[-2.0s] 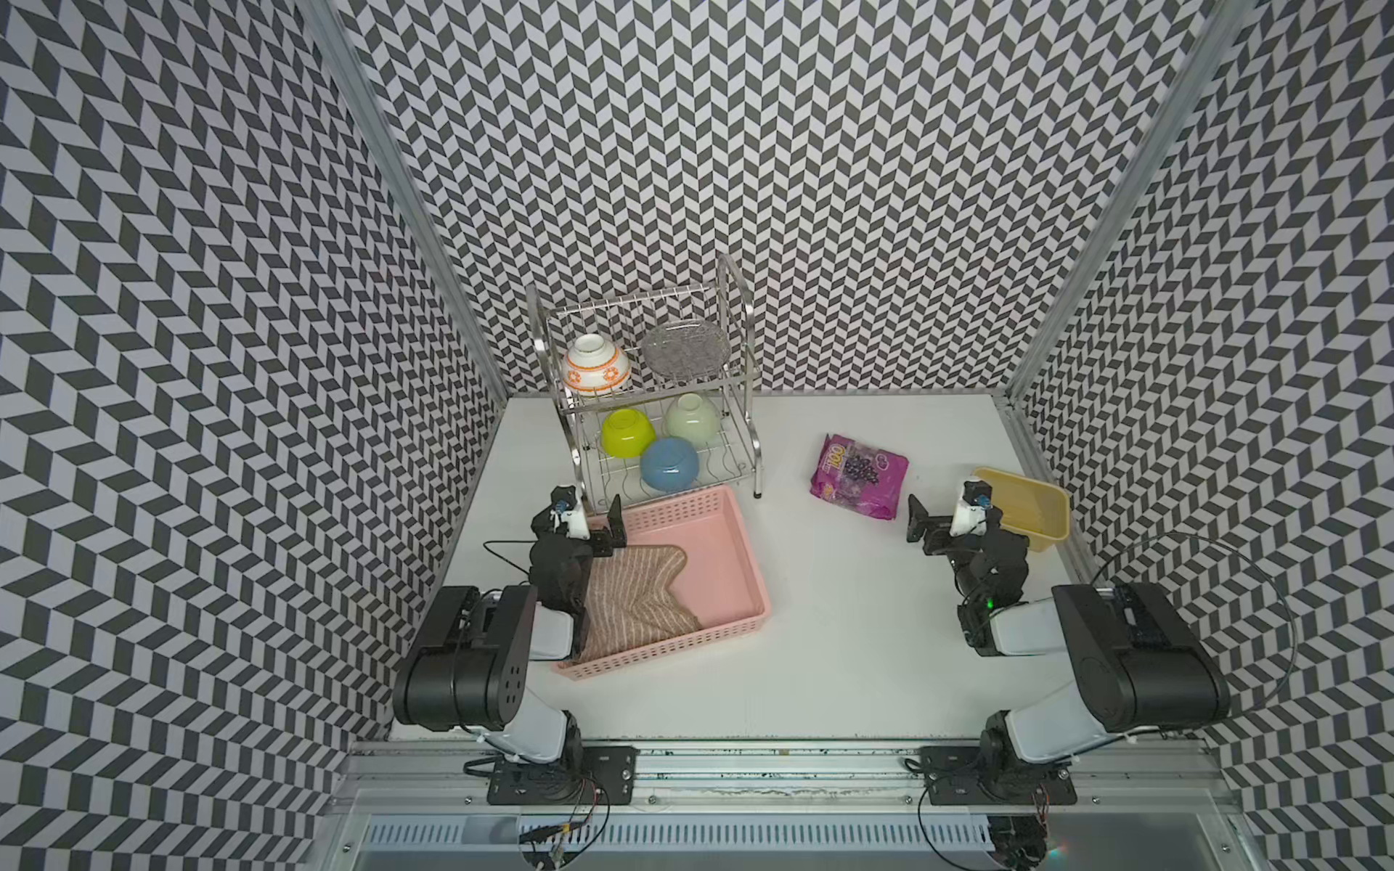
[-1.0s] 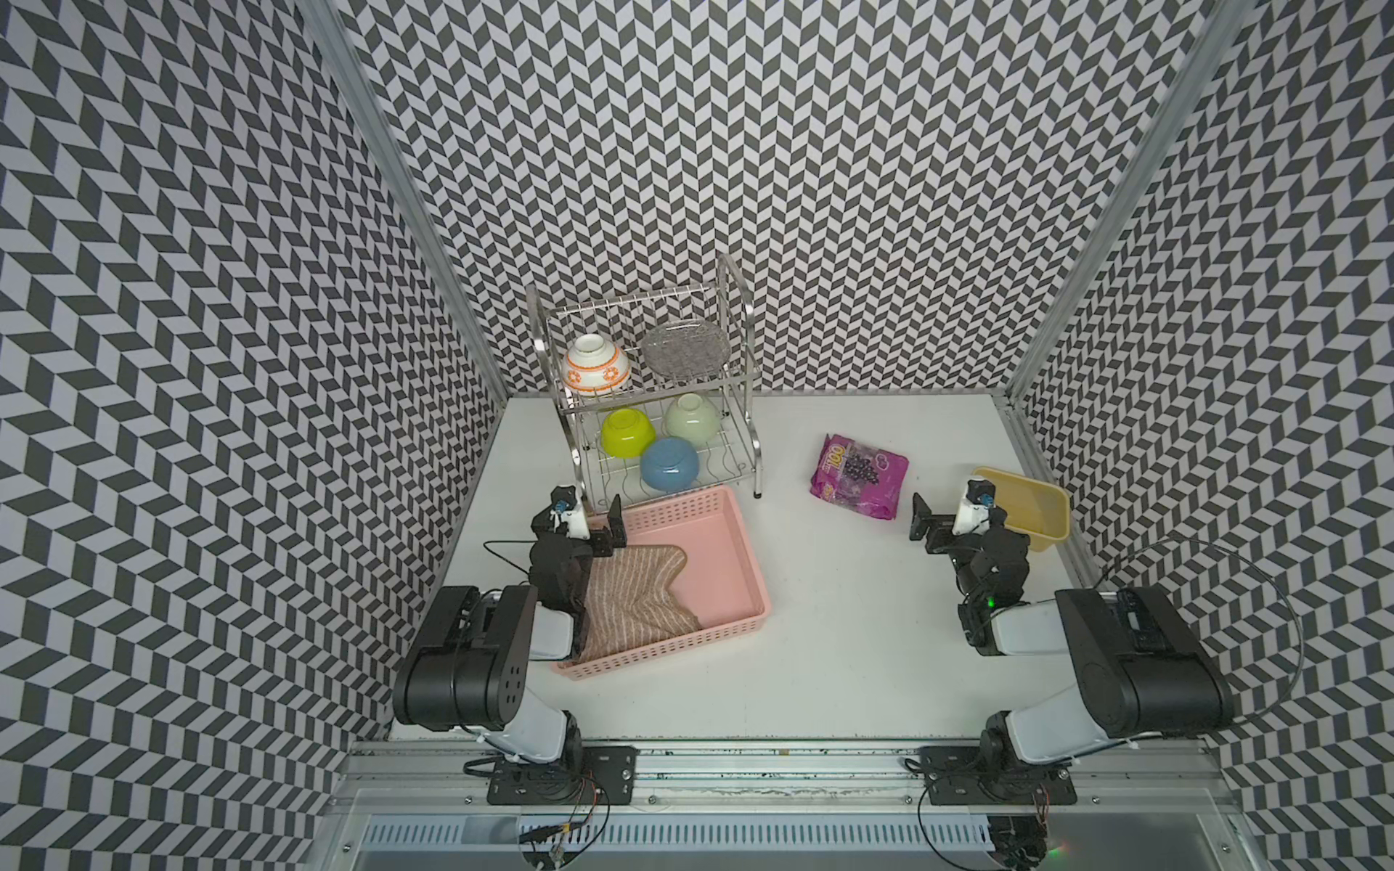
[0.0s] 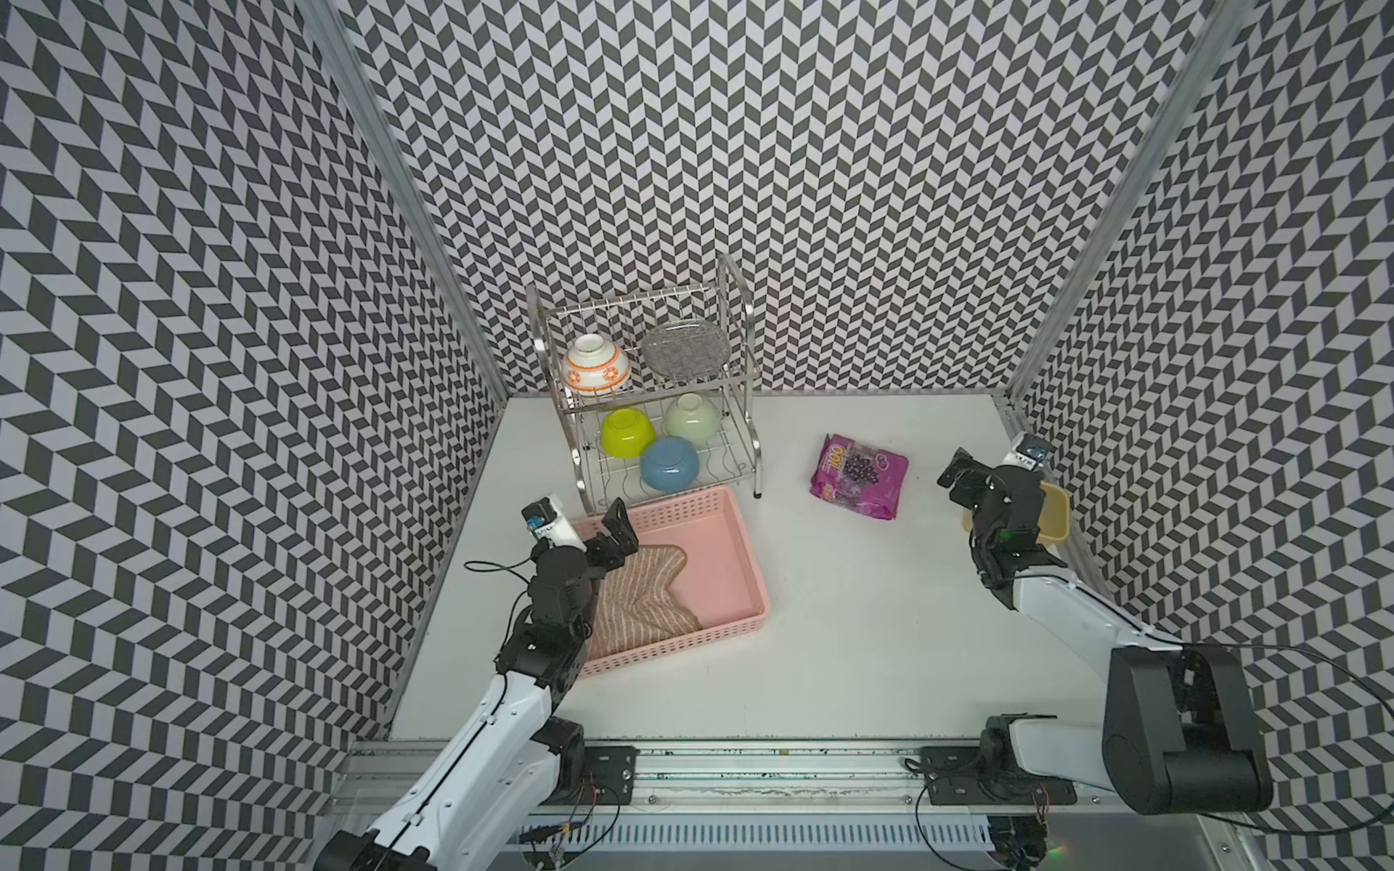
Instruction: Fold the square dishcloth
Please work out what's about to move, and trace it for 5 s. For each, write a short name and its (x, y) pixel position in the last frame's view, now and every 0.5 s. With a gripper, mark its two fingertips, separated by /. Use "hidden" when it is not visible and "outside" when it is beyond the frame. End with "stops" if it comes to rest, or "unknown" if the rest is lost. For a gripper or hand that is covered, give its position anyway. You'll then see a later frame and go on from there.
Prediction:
brown striped dishcloth: (627, 601) (627, 601) (627, 600) (635, 594) (657, 576) (696, 549) (755, 528) (813, 507) (841, 527) (849, 573) (853, 592)
robot's left gripper: (566, 524)/(617, 502) (626, 578)/(680, 564) (633, 590)/(686, 579) (660, 578)/(663, 578) (665, 535)/(667, 535) (671, 488)/(674, 488) (710, 437)/(712, 437) (816, 431)/(819, 432) (848, 488)/(850, 489) (869, 546)/(885, 555) (830, 548)/(857, 562)
robot's right gripper: (959, 451)/(1011, 475) (957, 459)/(1009, 482) (957, 460)/(1010, 484) (965, 458)/(1018, 484) (967, 459)/(1020, 486) (967, 462)/(1019, 490) (966, 463)/(1018, 490) (967, 466)/(1018, 494) (968, 466)/(1019, 496) (952, 481)/(999, 513) (920, 497)/(966, 523)

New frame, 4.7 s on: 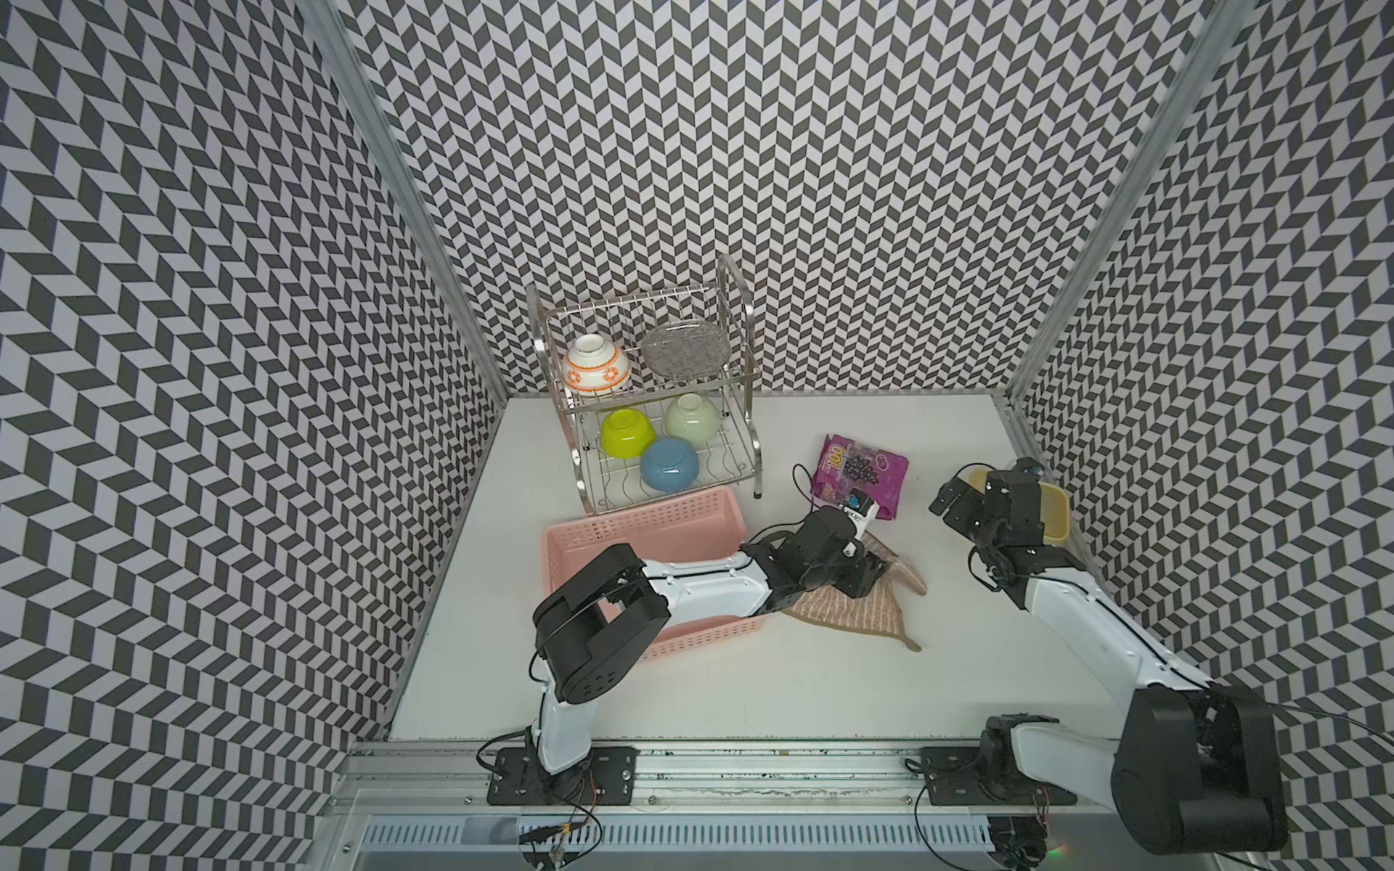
pink plastic basket: (654, 579) (645, 580) (636, 581) (627, 581) (623, 581) (622, 581) (616, 582) stops
robot's left gripper: (858, 548)/(887, 565) (819, 558)/(840, 568) (809, 570)/(825, 577) (780, 571)/(795, 577) (783, 565)/(801, 571) (776, 568)/(793, 575) (752, 585)/(769, 592) (774, 568)/(795, 576) (770, 588)/(787, 595) (773, 612)/(775, 612) (770, 633)/(785, 638)
robot's right gripper: (943, 487)/(990, 518) (916, 507)/(960, 530) (910, 528)/(951, 550) (900, 540)/(938, 557) (882, 565)/(921, 579) (883, 571)/(922, 585) (886, 557)/(925, 571) (900, 550)/(940, 567) (904, 559)/(940, 577) (894, 548)/(927, 564) (891, 538)/(924, 552)

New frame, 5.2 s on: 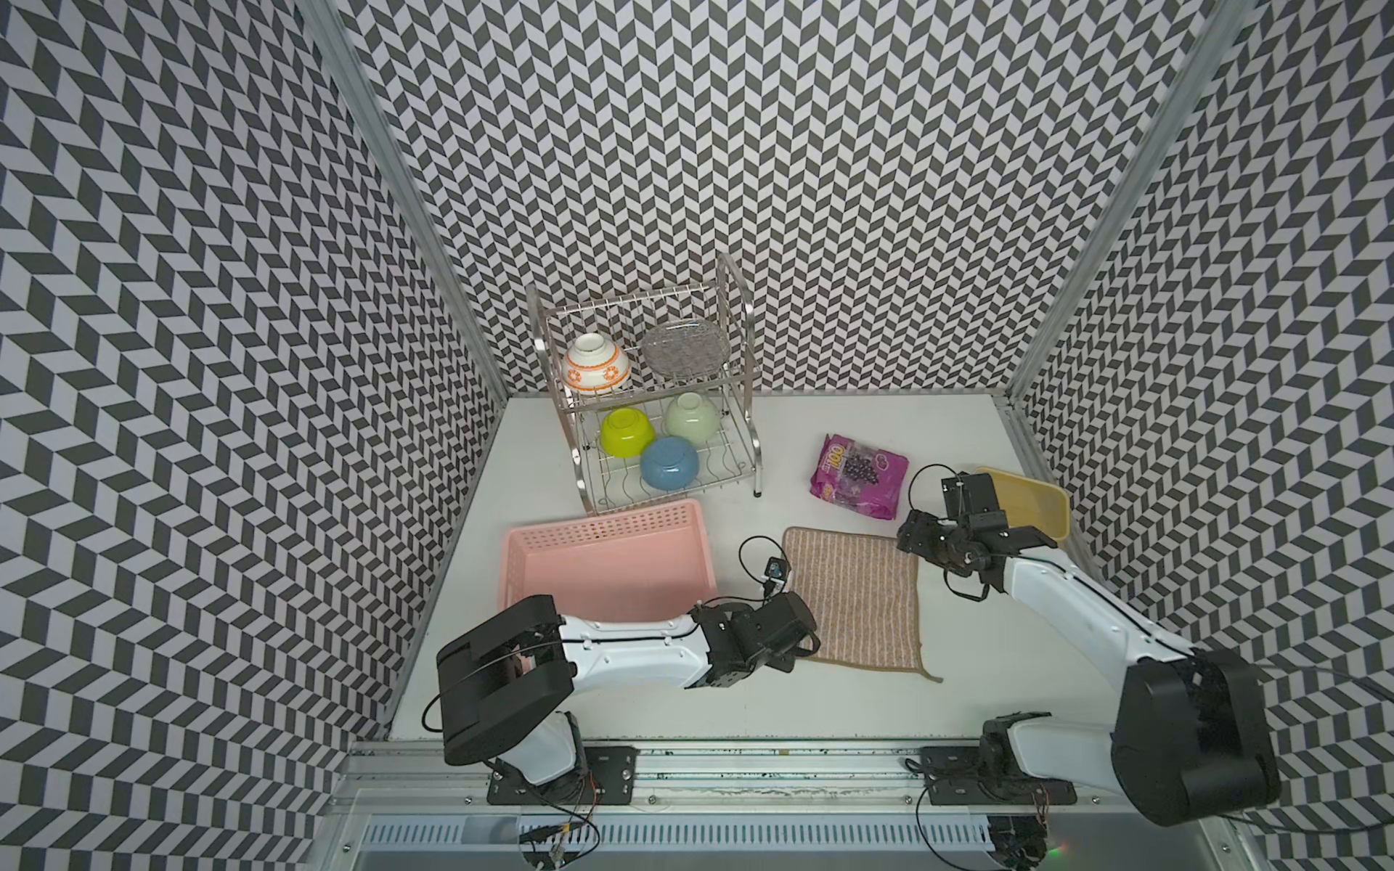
brown striped dishcloth: (852, 599) (852, 599) (852, 599) (847, 593) (842, 587) (838, 584) (836, 586) (836, 586) (837, 584) (839, 573) (841, 562)
robot's left gripper: (773, 626)/(789, 631) (759, 641)/(776, 648) (768, 638)/(785, 645) (771, 648)/(779, 651) (771, 640)/(773, 640) (773, 636)/(775, 637) (767, 639)/(769, 640) (767, 639)/(769, 640) (767, 639)/(768, 640) (782, 626)/(784, 627) (781, 585)/(783, 586)
robot's right gripper: (901, 533)/(937, 548) (904, 596)/(941, 616) (908, 626)/(945, 646) (892, 641)/(924, 657) (879, 596)/(904, 606) (893, 599)/(928, 612) (899, 637)/(935, 657) (897, 639)/(924, 658) (918, 638)/(919, 639) (935, 592)/(936, 593) (929, 559)/(930, 560)

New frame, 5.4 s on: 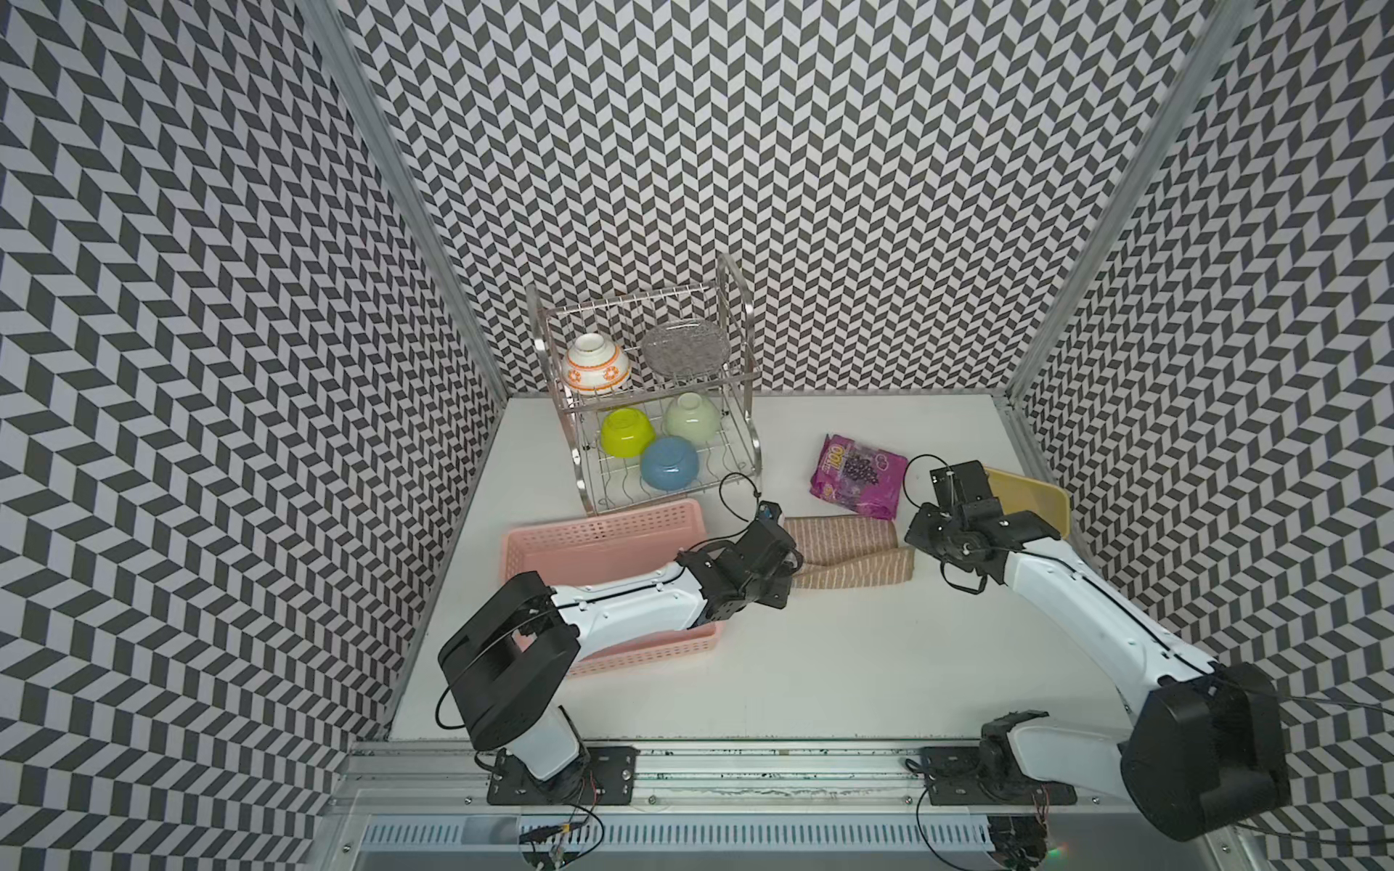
robot's left gripper: (775, 571)/(777, 572) (772, 554)/(774, 555) (768, 541)/(769, 541) (760, 524)/(772, 525) (759, 511)/(772, 512) (785, 545)/(795, 547) (795, 572)/(803, 574) (793, 603)/(808, 606) (786, 538)/(804, 543) (770, 549)/(787, 558) (769, 560)/(781, 567)
robot's right gripper: (926, 534)/(927, 534) (918, 518)/(919, 518) (910, 512)/(911, 512) (900, 501)/(911, 506) (897, 489)/(916, 497) (871, 536)/(884, 540) (862, 569)/(874, 573) (875, 587)/(887, 592) (888, 532)/(905, 541) (898, 534)/(917, 544) (899, 536)/(917, 547)

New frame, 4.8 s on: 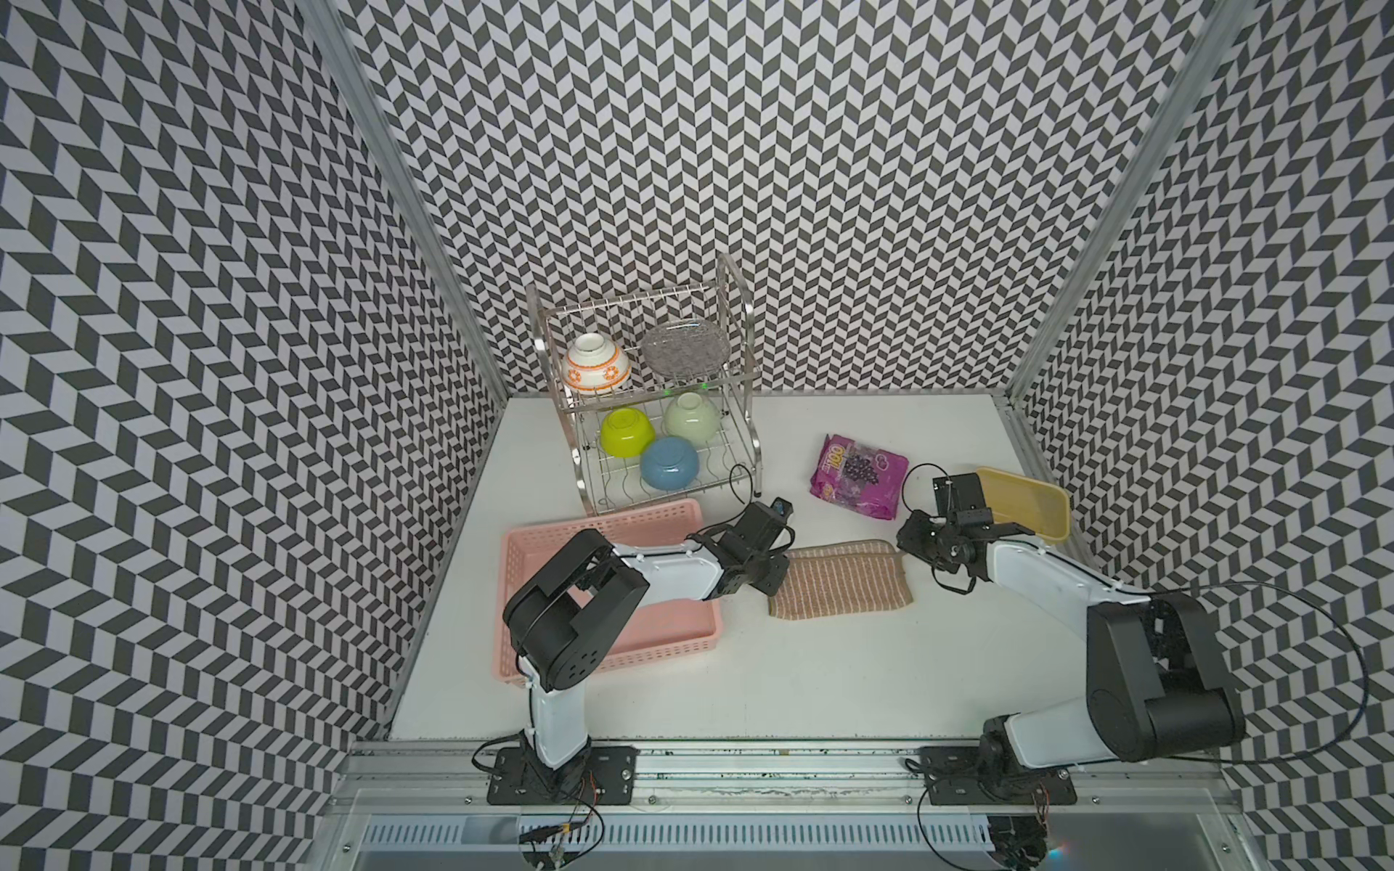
robot's right gripper: (900, 533)/(919, 544) (896, 540)/(915, 550) (894, 536)/(912, 546) (898, 539)/(906, 544) (899, 541)/(907, 545) (899, 541)/(907, 545) (899, 541)/(907, 545) (901, 542)/(906, 545) (907, 528)/(910, 530) (891, 511)/(893, 512) (883, 510)/(884, 511)

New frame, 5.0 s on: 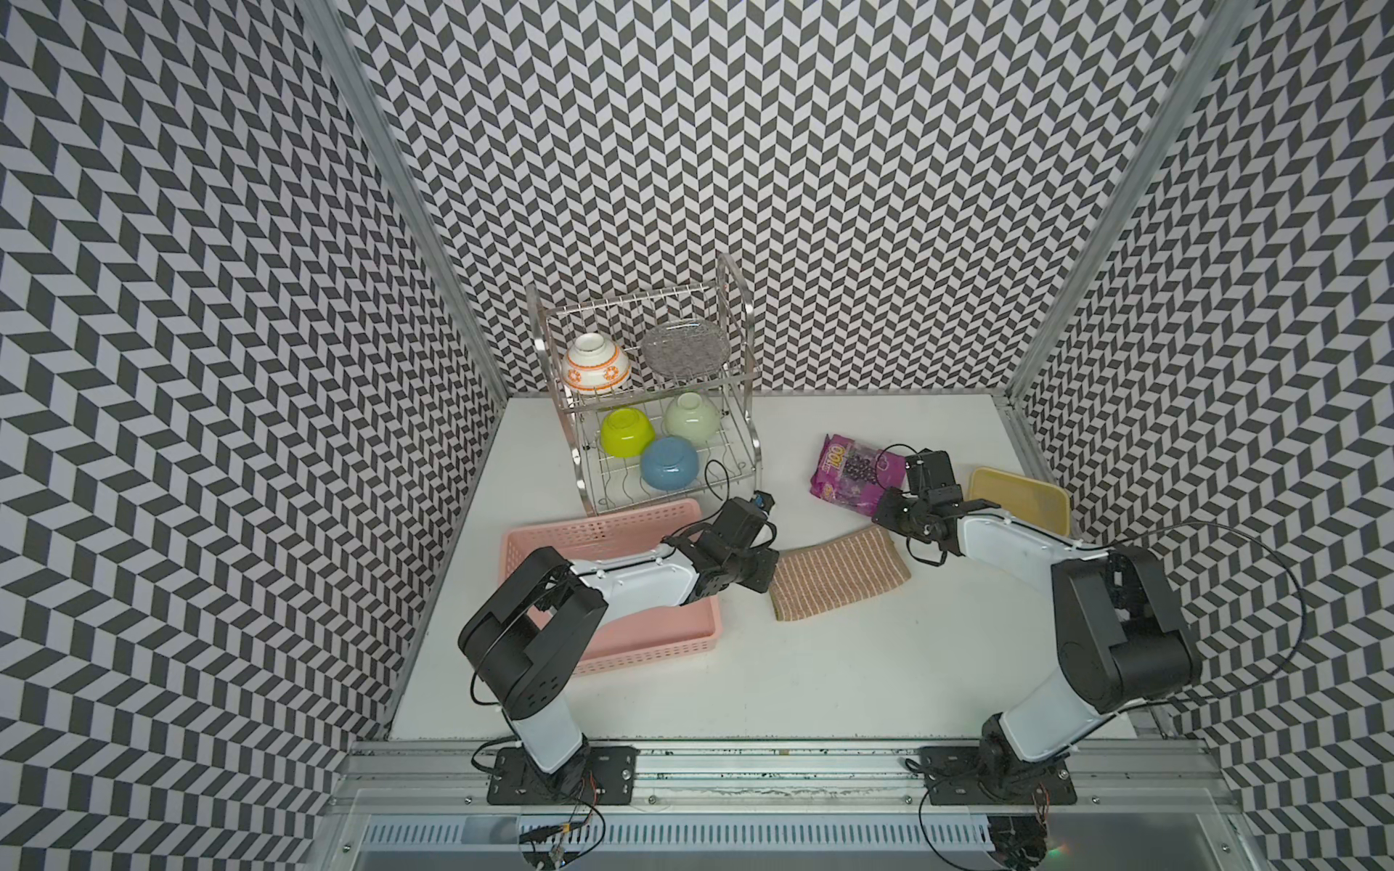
robot's left gripper: (767, 561)/(768, 562) (761, 565)/(763, 566) (759, 563)/(764, 565) (757, 561)/(768, 564) (763, 537)/(781, 542) (800, 581)/(815, 587) (794, 597)/(805, 601) (784, 597)/(794, 600) (784, 596)/(795, 600) (795, 578)/(806, 582) (790, 597)/(799, 599)
robot's right gripper: (883, 510)/(884, 511) (881, 511)/(882, 511) (881, 512)/(884, 514) (876, 500)/(893, 507) (897, 507)/(909, 512) (880, 564)/(890, 567) (884, 571)/(892, 573) (894, 571)/(902, 573) (902, 571)/(910, 573) (893, 550)/(901, 552) (823, 595)/(830, 595)

